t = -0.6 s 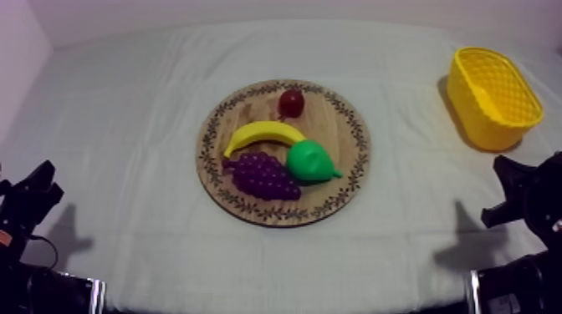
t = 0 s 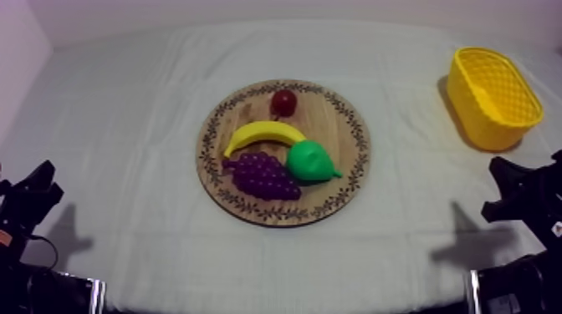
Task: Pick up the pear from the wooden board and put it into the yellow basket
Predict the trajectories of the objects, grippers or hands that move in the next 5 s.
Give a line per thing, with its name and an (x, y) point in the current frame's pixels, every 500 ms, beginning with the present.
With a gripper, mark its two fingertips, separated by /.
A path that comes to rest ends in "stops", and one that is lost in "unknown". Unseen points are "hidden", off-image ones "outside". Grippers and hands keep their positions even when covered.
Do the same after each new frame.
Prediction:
robot's right gripper: (495, 161)/(496, 160) (491, 152)/(492, 152) (502, 95)/(503, 95) (479, 31)/(479, 31) (422, 66)/(422, 66) (378, 113)/(378, 112) (361, 118)/(367, 101) (350, 145)/(364, 87) (327, 156)/(339, 101) (309, 162)/(321, 116) (306, 173)/(318, 129)

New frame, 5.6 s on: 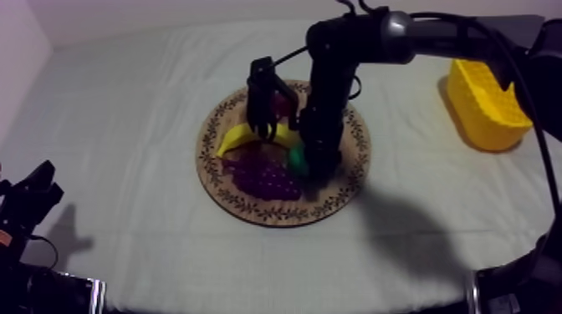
green toy pear: (310, 161) (361, 95) (412, 28) (453, 24) (491, 35) (490, 82) (498, 109) (503, 125) hidden (484, 113) (484, 113)
robot's right gripper: (313, 170)/(322, 138) (337, 124)/(348, 96) (401, 42)/(421, 23) (468, 20)/(493, 14) (488, 37)/(513, 35) (487, 42)/(522, 39) (494, 24)/(516, 22) (495, 67)/(496, 66) (493, 135)/(493, 135) (488, 168)/(488, 168) (491, 168)/(491, 168)

